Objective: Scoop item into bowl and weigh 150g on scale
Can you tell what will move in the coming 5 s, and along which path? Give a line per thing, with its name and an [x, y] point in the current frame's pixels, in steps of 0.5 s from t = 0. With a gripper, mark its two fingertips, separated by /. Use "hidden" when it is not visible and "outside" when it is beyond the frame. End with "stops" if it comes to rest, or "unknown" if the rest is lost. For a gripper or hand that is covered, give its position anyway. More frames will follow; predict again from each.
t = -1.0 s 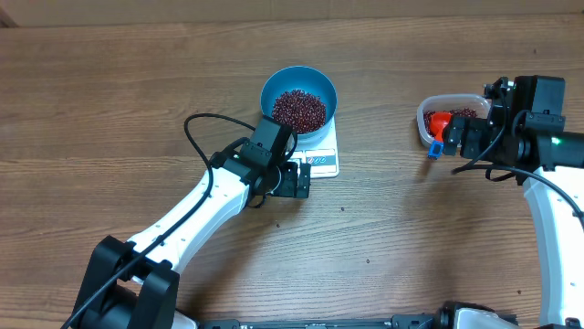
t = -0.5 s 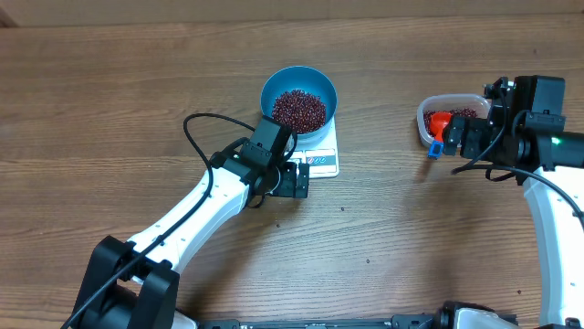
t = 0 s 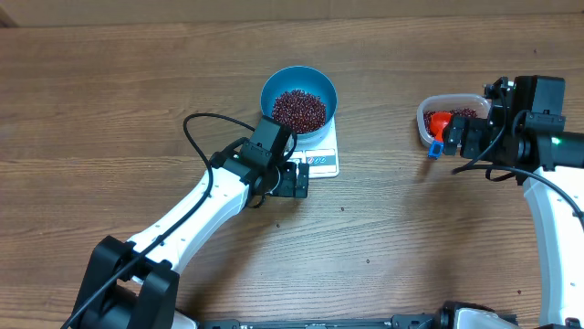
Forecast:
robot's left gripper: [263, 179]/[304, 182] [239, 162]/[286, 172] [176, 150]/[230, 162] [160, 173]/[215, 184] [167, 190]/[216, 195] stops
robot's right gripper: [445, 134]/[494, 142] [445, 134]/[494, 142] [445, 134]/[494, 142] [446, 134]/[494, 142] [445, 134]/[494, 142] [445, 134]/[494, 142] [445, 134]/[494, 142] [451, 113]/[501, 120] [454, 105]/[508, 106] [443, 156]/[497, 154] [437, 177]/[488, 177]

